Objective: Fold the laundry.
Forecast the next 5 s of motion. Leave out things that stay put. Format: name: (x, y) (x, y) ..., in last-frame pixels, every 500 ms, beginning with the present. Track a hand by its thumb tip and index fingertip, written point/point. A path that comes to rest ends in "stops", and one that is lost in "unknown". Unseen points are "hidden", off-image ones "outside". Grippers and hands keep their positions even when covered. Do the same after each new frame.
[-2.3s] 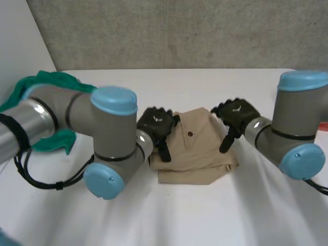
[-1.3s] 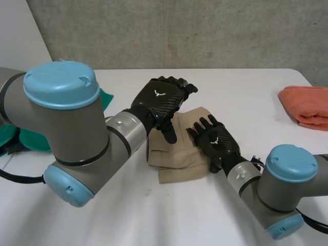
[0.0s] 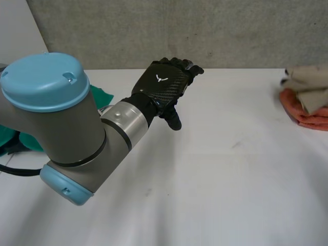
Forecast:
folded tan shorts: (309, 87) (307, 101) stops
green towel: (52, 112) (52, 112) (52, 112) (54, 112) (84, 85) (179, 152) (179, 152) (178, 146) (177, 141) (177, 144) (177, 145)
left robot hand: (177, 128)/(202, 71) (181, 139)/(207, 83) (174, 104)/(196, 32) (29, 109)/(34, 72) (86, 57)/(92, 34) (169, 134)/(187, 85) (113, 165)/(129, 126) (116, 147)/(127, 124) (110, 117)/(117, 95) (113, 141)/(126, 102) (121, 155)/(132, 123)
right robot hand: (290, 93)/(282, 82) outside outside (247, 137)/(228, 86) (260, 148)/(240, 100) (262, 156)/(244, 108) (209, 211)/(187, 157) (206, 188)/(194, 164) (261, 119)/(244, 97) (258, 121)/(247, 76) (242, 142)/(233, 103)

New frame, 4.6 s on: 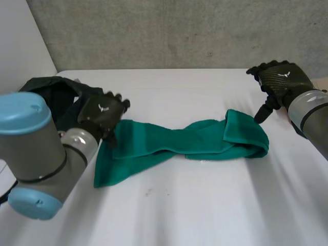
green towel: (177, 145) (177, 145) (177, 145) (179, 145) (181, 144) (182, 144) (184, 144) (186, 143) (178, 87) (172, 53) (177, 113)
left robot hand: (114, 146)/(128, 103) (123, 157)/(133, 128) (126, 148)/(137, 124) (130, 147)/(141, 125) (134, 147)/(144, 127) (137, 146)/(147, 128) (140, 142)/(149, 125) (143, 138)/(151, 123) (113, 73)/(118, 59) (92, 42)/(96, 26) (104, 142)/(113, 117)
right robot hand: (257, 121)/(248, 72) (238, 148)/(230, 110) (241, 149)/(231, 112) (247, 139)/(237, 108) (252, 129)/(242, 104) (258, 120)/(247, 101) (263, 119)/(249, 97) (269, 118)/(251, 93) (273, 62)/(263, 44) (278, 36)/(273, 21) (279, 129)/(269, 108)

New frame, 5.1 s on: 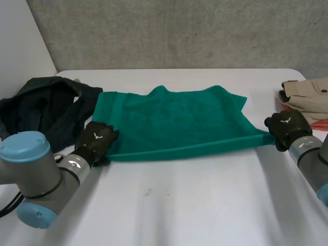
green towel: (177, 125) (184, 101) (192, 78) (194, 62) (181, 90) (188, 135) (190, 64) (192, 18) (190, 68) (188, 117) (187, 157)
left robot hand: (106, 162)/(116, 135) (97, 113)/(105, 89) (88, 63)/(94, 42) (83, 35)/(88, 17) (91, 99)/(99, 80) (77, 151)/(90, 126) (75, 83)/(83, 59) (74, 38)/(80, 16) (79, 90)/(88, 65) (84, 141)/(97, 115) (88, 181)/(103, 153)
right robot hand: (279, 148)/(268, 126) (293, 103)/(284, 82) (308, 58)/(301, 39) (311, 34)/(305, 15) (287, 98)/(274, 76) (316, 147)/(294, 126) (320, 70)/(310, 56) (322, 20)/(319, 11) (312, 81)/(305, 66) (303, 141)/(290, 120) (293, 189)/(278, 162)

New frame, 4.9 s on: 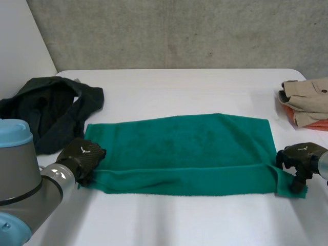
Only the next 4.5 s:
green towel: (187, 157) (187, 157) (188, 142) (189, 107) (204, 146) (192, 4) (179, 107) (178, 122) (176, 137) (175, 146)
left robot hand: (88, 182)/(104, 154) (86, 177)/(102, 149) (73, 152)/(88, 126) (43, 98)/(56, 77) (73, 120)/(85, 100) outside (96, 118)/(104, 96) (93, 125)/(100, 105) (90, 132)/(96, 114) (88, 136)/(94, 120)
right robot hand: (295, 190)/(279, 164) (283, 185)/(275, 154) (275, 182)/(272, 149) outside (322, 119)/(302, 99) outside (271, 118)/(262, 99) (264, 117)/(256, 98) (258, 116)/(249, 98) (255, 116)/(245, 97)

